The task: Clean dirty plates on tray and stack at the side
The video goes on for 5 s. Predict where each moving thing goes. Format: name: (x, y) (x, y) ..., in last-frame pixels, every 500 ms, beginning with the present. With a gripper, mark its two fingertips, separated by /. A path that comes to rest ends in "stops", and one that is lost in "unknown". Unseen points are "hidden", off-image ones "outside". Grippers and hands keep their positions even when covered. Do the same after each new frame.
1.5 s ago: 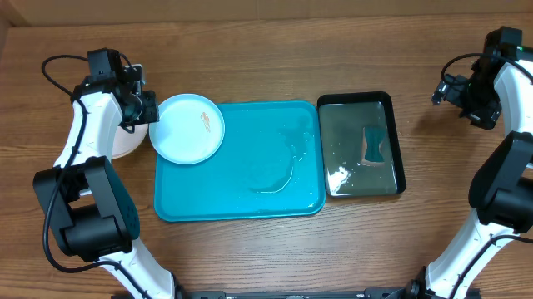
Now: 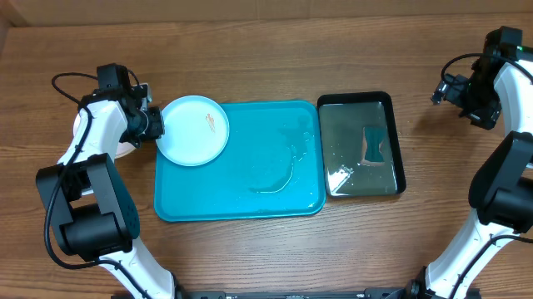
light blue plate: (192, 130) (210, 139) (227, 148) (242, 154) (249, 154) stops
robot's left gripper: (150, 133)/(158, 131) (156, 132)/(161, 131) (173, 139)/(173, 139) (213, 161)/(213, 161) (216, 162)/(216, 162) (214, 165)/(217, 164) (217, 168)/(217, 167) (216, 164)/(217, 164) (201, 163)/(219, 158) (213, 174)/(220, 172) (215, 170)/(220, 168)
robot's right gripper: (434, 105)/(471, 123) (434, 105)/(471, 123) (434, 105)/(471, 123) (434, 105)/(471, 123) (434, 105)/(471, 123) (434, 105)/(471, 123) (434, 105)/(471, 123) (435, 102)/(472, 120) (426, 98)/(460, 117) (421, 97)/(451, 116) (401, 119)/(426, 129)

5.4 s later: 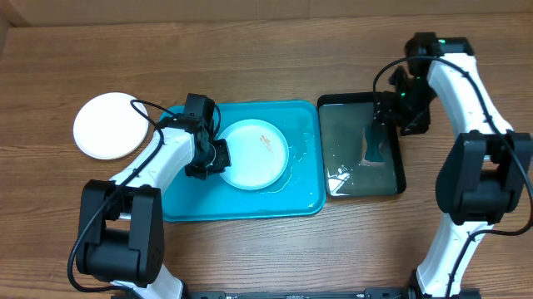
green sponge: (373, 145) (373, 145) (373, 145) (372, 145) (368, 144) (366, 141) (360, 142) (360, 148) (359, 153) stops
robot's right gripper: (372, 132)/(399, 136) (363, 143)/(386, 144) (365, 146)/(384, 147) (368, 149)/(372, 149) (365, 145)/(365, 145) (364, 141)/(364, 141) (357, 142)/(357, 142) (360, 144)/(360, 144) (352, 153)/(361, 150) stops

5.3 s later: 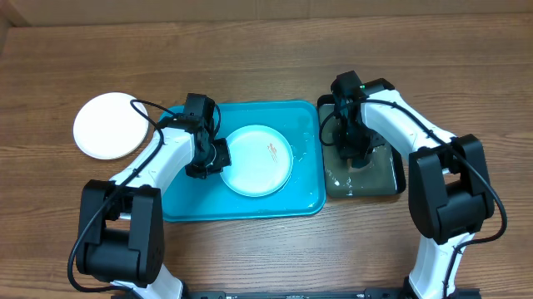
green sponge: (359, 152) (362, 148) (363, 144) (364, 140) (363, 138) (322, 130) (275, 141) (271, 147) (277, 148) (265, 157) (273, 145)
robot's right gripper: (356, 156)/(356, 156) (357, 150)/(357, 150) (365, 149)/(365, 149) (372, 136)/(372, 136) (363, 138)/(363, 138) (345, 120)/(345, 120) (266, 142)/(266, 142) (271, 149)/(271, 149) (277, 147)/(277, 147) (266, 154)/(266, 154) (259, 148)/(259, 148)

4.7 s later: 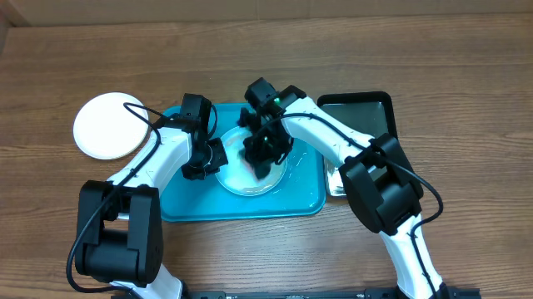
light blue plate: (251, 160) (251, 160) (252, 159) (252, 159) (252, 159) (252, 159) (252, 159) (250, 159) (247, 143) (289, 117) (330, 107)
green sponge: (257, 163) (284, 132) (353, 120) (368, 133) (367, 138) stops
robot's left gripper: (213, 169)/(213, 169) (214, 169)/(214, 169) (214, 169)/(214, 169) (214, 169)/(214, 169) (211, 170)/(216, 168) (210, 170)/(217, 168) (211, 170)/(216, 168) (214, 171)/(214, 171) (210, 151)/(210, 151) (229, 106)/(229, 106) (299, 101)/(299, 101)
robot's right gripper: (255, 170)/(255, 170) (280, 133)/(281, 132) (361, 116)/(362, 116) (368, 138)/(368, 138) (362, 128)/(379, 128) (409, 109)/(431, 115) (433, 101)/(470, 117) (438, 82)/(474, 98) stops

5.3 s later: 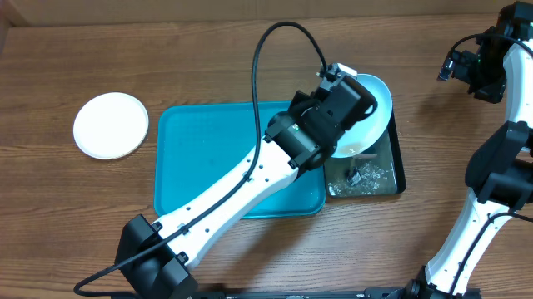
light blue plate: (353, 115) (354, 110) (380, 110) (387, 113) (367, 112) (317, 107) (237, 104) (143, 112) (105, 118) (102, 118) (111, 125)
robot's left gripper: (315, 103)/(316, 104) (319, 94)/(319, 94) (354, 94)/(354, 94) (362, 95)/(362, 95) (335, 102)/(335, 102) (284, 104)/(285, 104) (205, 108)/(205, 108) (106, 135)/(106, 135) (69, 139)/(69, 139) (69, 139)/(69, 139) (75, 143)/(96, 121)

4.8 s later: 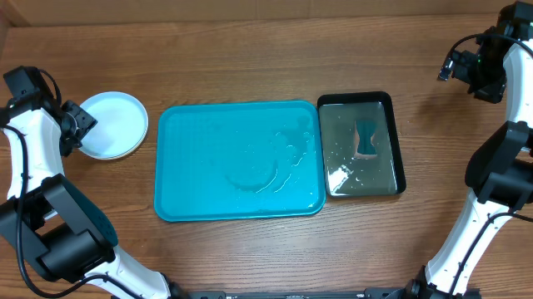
robot's left gripper: (70, 141)/(85, 124) (103, 127)/(133, 107) (132, 115)/(163, 101) stops
robot's right gripper: (438, 81)/(474, 97) (438, 81)/(474, 97) (438, 81)/(474, 97) (438, 81)/(474, 97) (438, 81)/(474, 97) (437, 81)/(474, 97) (417, 57)/(457, 68) (392, 33)/(443, 34) (428, 40)/(493, 37) (495, 143)/outside (496, 182)/outside

